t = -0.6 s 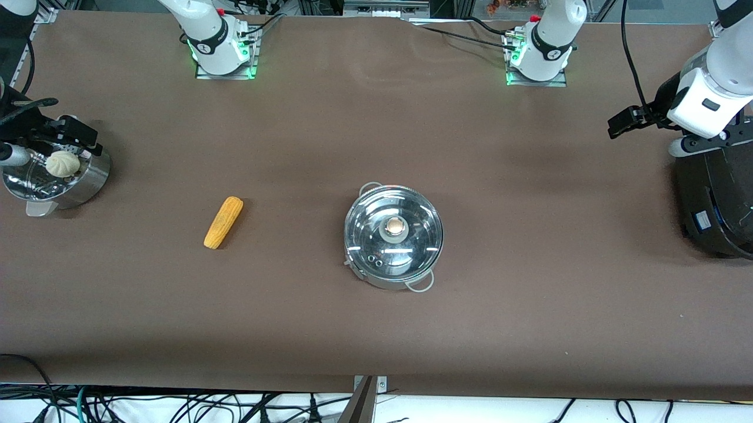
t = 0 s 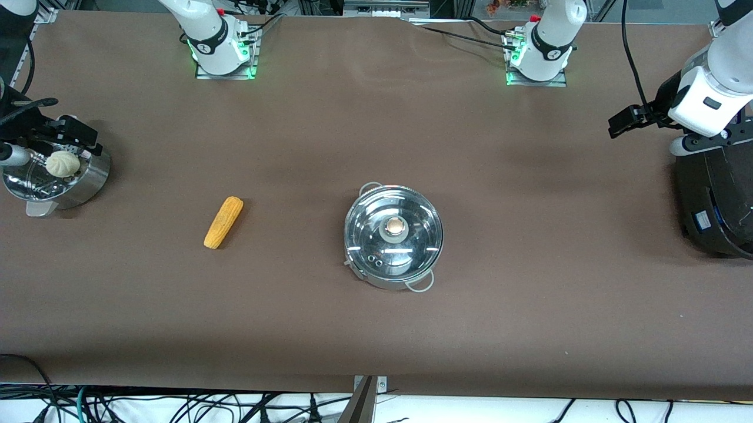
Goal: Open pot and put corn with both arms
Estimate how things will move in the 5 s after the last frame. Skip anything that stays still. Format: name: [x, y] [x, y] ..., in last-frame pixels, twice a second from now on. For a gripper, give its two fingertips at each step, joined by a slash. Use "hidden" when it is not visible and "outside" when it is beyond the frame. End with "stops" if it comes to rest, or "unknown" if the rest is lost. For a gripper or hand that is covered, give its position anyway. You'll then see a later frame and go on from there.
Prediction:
robot's left gripper: [612, 133]/[656, 123] [612, 133]/[656, 123] [612, 133]/[656, 123] [612, 133]/[656, 123] [595, 135]/[639, 128] [514, 177]/[554, 167] [414, 199]/[450, 185] [381, 221]/[413, 205] [378, 234]/[409, 217] [378, 235]/[407, 219] [384, 233]/[400, 224]
robot's right gripper: [54, 152]/[99, 152] [54, 152]/[99, 152] [54, 152]/[99, 152] [54, 152]/[99, 152] [61, 156]/[106, 156] [78, 155]/[122, 158] [146, 166]/[184, 179] [194, 198]/[223, 219] [209, 213]/[234, 231] [217, 212]/[233, 224] [220, 217]/[229, 224]

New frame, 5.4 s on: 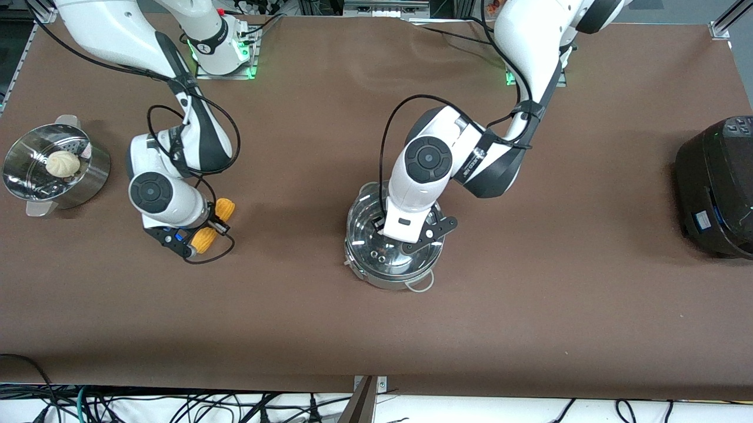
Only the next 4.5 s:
yellow corn cob: [213, 226] [224, 217] [312, 217] [364, 233] [394, 243] [401, 243] [399, 235] [395, 230] stops
glass pot lid with knob: [397, 229] [462, 215] [564, 186] [567, 195] [567, 204] stops
robot's left gripper: [387, 227]/[404, 218] [456, 213]/[475, 204] [555, 184]/[577, 179] [577, 190]/[594, 186] [564, 201]/[579, 198] [566, 200]/[594, 195] [612, 165]/[651, 158] stops
robot's right gripper: [210, 218]/[219, 224] [223, 208]/[233, 215] [307, 211]/[318, 214] [381, 228]/[391, 231] [391, 239]/[401, 242] [388, 236]/[413, 242] [336, 219]/[368, 231] [205, 207]/[242, 222] [87, 182]/[129, 184] [97, 158]/[139, 158]

